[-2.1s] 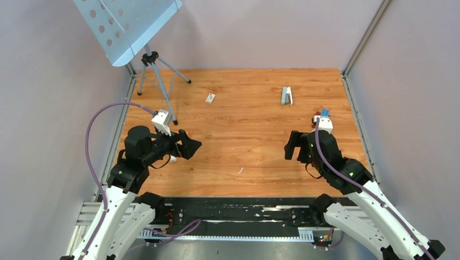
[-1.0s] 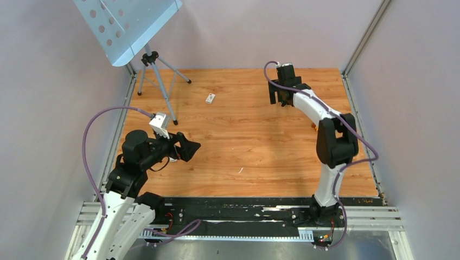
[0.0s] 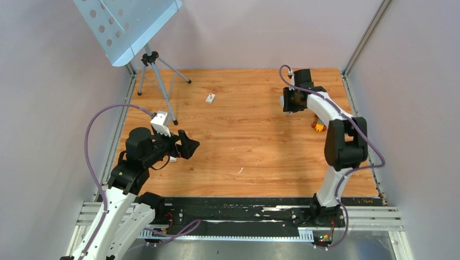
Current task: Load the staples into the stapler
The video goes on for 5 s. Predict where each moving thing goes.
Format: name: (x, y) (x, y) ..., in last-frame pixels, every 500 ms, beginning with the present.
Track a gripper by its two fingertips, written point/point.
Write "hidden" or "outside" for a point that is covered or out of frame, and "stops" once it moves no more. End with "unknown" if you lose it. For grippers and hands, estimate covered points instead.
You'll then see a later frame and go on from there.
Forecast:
light blue stapler: (285, 103) (264, 126) (253, 131) (252, 131) (250, 131) (247, 135) (247, 142) (247, 146) (248, 148) (245, 144) (246, 142)
robot's left gripper: (181, 137)/(199, 142) (192, 132)/(206, 134) (212, 125)/(224, 125) (235, 128)/(248, 127) (244, 127)/(250, 126) (245, 128)/(249, 129) (246, 139)/(248, 143) (249, 142)/(249, 147) (249, 143)/(249, 148) (245, 137)/(245, 142) (245, 135)/(245, 140)
robot's right gripper: (284, 110)/(291, 110) (266, 136)/(271, 137) (256, 139)/(259, 140) (252, 139)/(257, 138) (248, 140)/(254, 138) (245, 147)/(256, 139) (254, 148)/(259, 141) (250, 153)/(251, 148) (246, 157)/(246, 152) stops

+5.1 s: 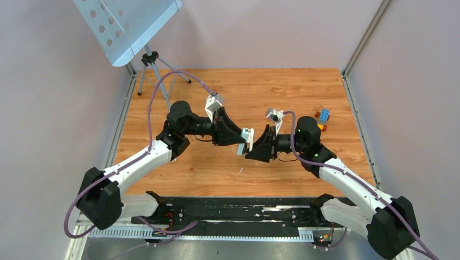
light blue stapler: (246, 141) (245, 137) (245, 134) (245, 134) (242, 136) (236, 134) (226, 121) (225, 120) (231, 126) (232, 125) (233, 130)
robot's left gripper: (246, 135)/(246, 140) (242, 129)/(243, 139) (244, 133)/(245, 143) (245, 140)/(245, 143) (233, 139)/(234, 144) (222, 132)/(224, 137) (219, 122)/(221, 127) (218, 108)/(221, 113) (223, 123)/(225, 126) (224, 123)/(226, 127) (224, 126)/(226, 130)
robot's right gripper: (245, 156)/(246, 151) (246, 151)/(247, 148) (245, 149)/(246, 146) (245, 148)/(246, 145) (248, 151)/(250, 147) (248, 156)/(250, 153) (247, 161)/(248, 158) (247, 153)/(250, 149) (232, 133)/(237, 127) (227, 126)/(230, 124) (229, 129)/(230, 128)

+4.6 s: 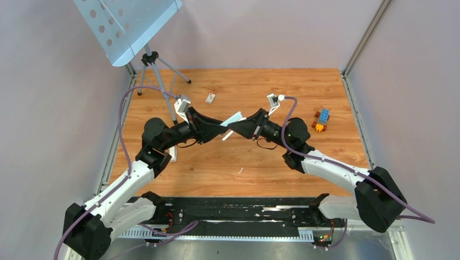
light blue stapler: (232, 125) (234, 132) (234, 140) (234, 146) (234, 152) (234, 157) (231, 157) (239, 136) (243, 131) stops
robot's left gripper: (224, 123)/(226, 127) (224, 126)/(226, 131) (224, 132)/(225, 137) (226, 133)/(226, 140) (228, 138)/(227, 146) (230, 139)/(228, 148) (220, 107)/(227, 124) (215, 123)/(224, 132) (221, 121)/(224, 131) (232, 126)/(234, 132) (234, 127)/(234, 130)
robot's right gripper: (228, 124)/(229, 123) (230, 134)/(231, 132) (233, 146)/(234, 142) (237, 158)/(237, 154) (236, 167)/(236, 162) (234, 170)/(234, 167) (228, 162)/(229, 160) (237, 138)/(239, 135) (241, 133)/(242, 130) stops

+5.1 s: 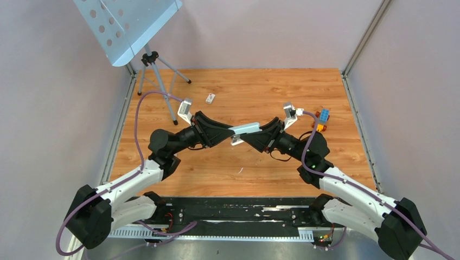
light blue stapler: (244, 132) (241, 139) (238, 141) (236, 146) (233, 149) (234, 147) (238, 142) (239, 140) (239, 141) (240, 141) (244, 133)
robot's left gripper: (234, 127)/(234, 130) (232, 116)/(233, 119) (239, 112)/(240, 114) (243, 116)/(244, 119) (246, 114)/(247, 117) (248, 109)/(249, 112) (230, 103)/(234, 108) (233, 119)/(238, 129) (241, 126)/(246, 134) (246, 131)/(247, 134) (247, 120)/(249, 122)
robot's right gripper: (240, 136)/(241, 133) (236, 148)/(237, 144) (231, 152)/(233, 149) (230, 156)/(231, 153) (228, 159)/(229, 157) (227, 161)/(228, 159) (231, 154)/(233, 151) (233, 152)/(234, 149) (233, 153)/(234, 150) (233, 153)/(235, 150) (242, 159)/(249, 149)

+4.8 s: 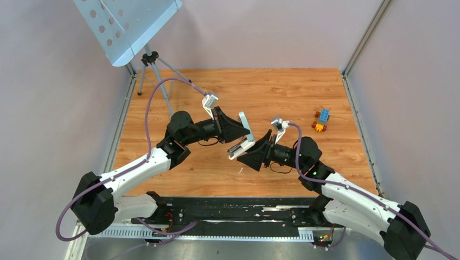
light blue stapler: (243, 138) (245, 122) (256, 111) hidden hidden hidden (257, 113) stops
robot's left gripper: (248, 127)/(249, 129) (244, 108)/(248, 109) (255, 98)/(260, 98) (254, 103)/(259, 102) (254, 104)/(259, 104) (253, 105)/(260, 104) (244, 104)/(262, 104) (208, 119)/(229, 117) (163, 144)/(180, 137) (163, 152)/(176, 145) (169, 151)/(175, 149)
robot's right gripper: (237, 157)/(242, 149) (257, 159)/(269, 152) (271, 157)/(288, 155) (283, 156)/(301, 155) (288, 154)/(307, 153) (295, 153)/(314, 152) (295, 154)/(315, 153) (295, 157)/(314, 156) stops

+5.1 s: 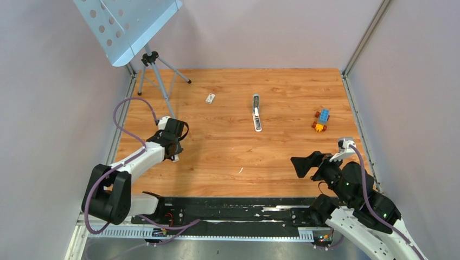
small white stapler: (175, 153) (188, 145) (215, 150) (231, 158) (234, 163) (236, 165) (235, 164) (234, 164) (233, 160) (233, 158) (232, 154)
robot's left gripper: (170, 151)/(175, 149) (178, 142)/(182, 141) (211, 140)/(215, 141) (233, 155)/(235, 158) (237, 160)/(238, 163) (238, 159)/(238, 163) (237, 159)/(237, 163) (234, 153)/(235, 156) (233, 147)/(234, 150) (232, 143)/(234, 146) (234, 139)/(235, 141)
robot's right gripper: (293, 157)/(311, 156) (280, 159)/(298, 157) (249, 170)/(259, 158) (239, 168)/(242, 152) (240, 170)/(241, 156) (238, 168)/(238, 160) (238, 167)/(238, 162) (239, 169)/(239, 166) (238, 168)/(238, 166) (237, 165)/(237, 163) (234, 163)/(235, 161)

